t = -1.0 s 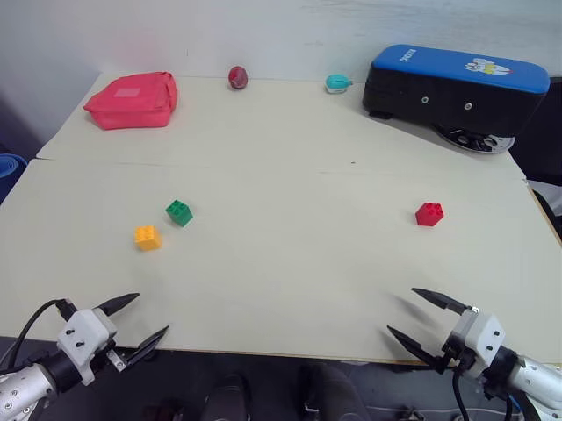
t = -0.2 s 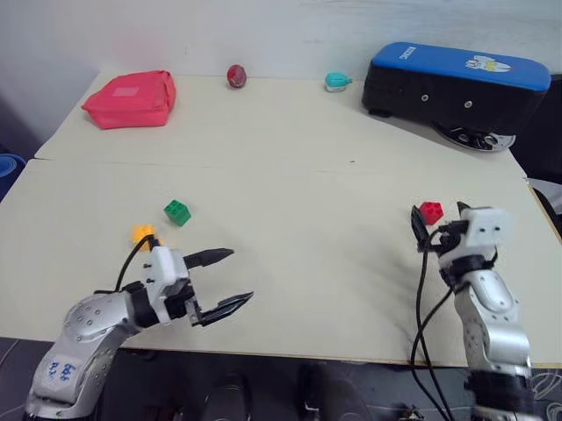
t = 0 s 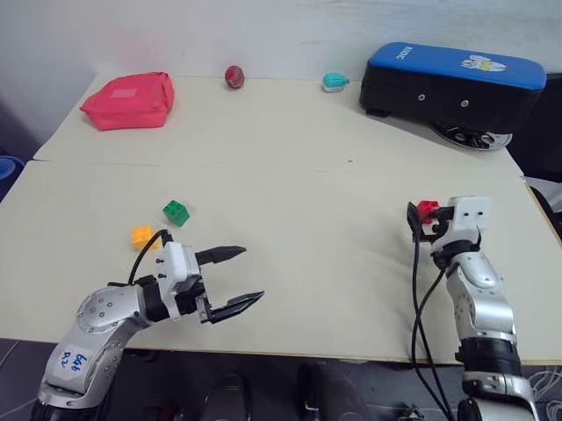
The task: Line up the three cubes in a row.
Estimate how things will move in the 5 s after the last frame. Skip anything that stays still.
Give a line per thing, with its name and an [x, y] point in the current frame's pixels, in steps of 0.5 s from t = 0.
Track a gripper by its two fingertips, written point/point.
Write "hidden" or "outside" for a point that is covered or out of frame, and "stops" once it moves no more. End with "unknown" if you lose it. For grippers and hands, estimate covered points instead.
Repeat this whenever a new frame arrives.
red toy brick: [429, 214] [424, 204] [344, 278] [342, 282] stops
green toy brick: [178, 212] [178, 212] [178, 212] [178, 212] [178, 212] [178, 212] [178, 212] [178, 212] [197, 193] [232, 214] [261, 249]
left gripper: [247, 249]/[264, 292] [242, 246]/[261, 289] [233, 255]/[250, 297] [202, 263]/[224, 299] [126, 281]/[162, 303] [71, 268]/[118, 277] [149, 193]/[178, 209] [166, 200]/[187, 213] [189, 182]/[204, 196] [227, 193]/[236, 219] [255, 218]/[260, 252]
right gripper: [448, 201]/[409, 202] [434, 199]/[410, 201] [339, 266]/[335, 291] [344, 260]/[341, 291] [363, 237]/[362, 286] [371, 228]/[361, 272] [359, 208]/[344, 254] [360, 210]/[343, 256] [369, 211]/[353, 257] [378, 226]/[365, 274] [382, 244]/[372, 294]

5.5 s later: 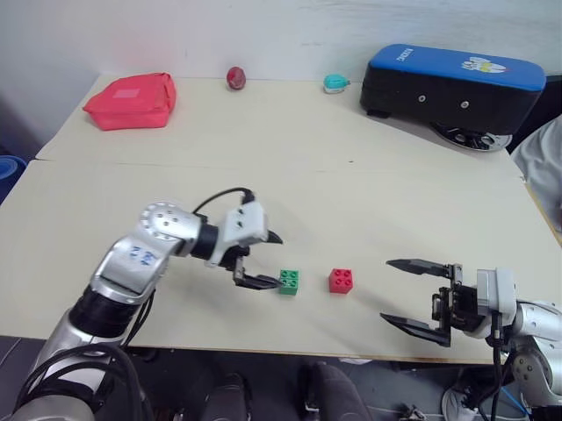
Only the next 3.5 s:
yellow toy brick: hidden [148, 237] [148, 237] [148, 237] [165, 264] [188, 297] [219, 288] [226, 283]
left gripper: [284, 243]/[284, 284] [104, 246]/[141, 268] [67, 252]/[112, 253] [128, 218]/[170, 214] [161, 251]/[180, 260] [196, 284]/[196, 310] [225, 275]/[224, 300] [236, 268]/[231, 299]
right gripper: [385, 262]/[379, 314] [365, 235]/[357, 285] [357, 236]/[349, 287] [353, 230]/[344, 281] [362, 240]/[356, 289] [372, 252]/[369, 301] [377, 261]/[373, 313] [372, 263]/[367, 315]

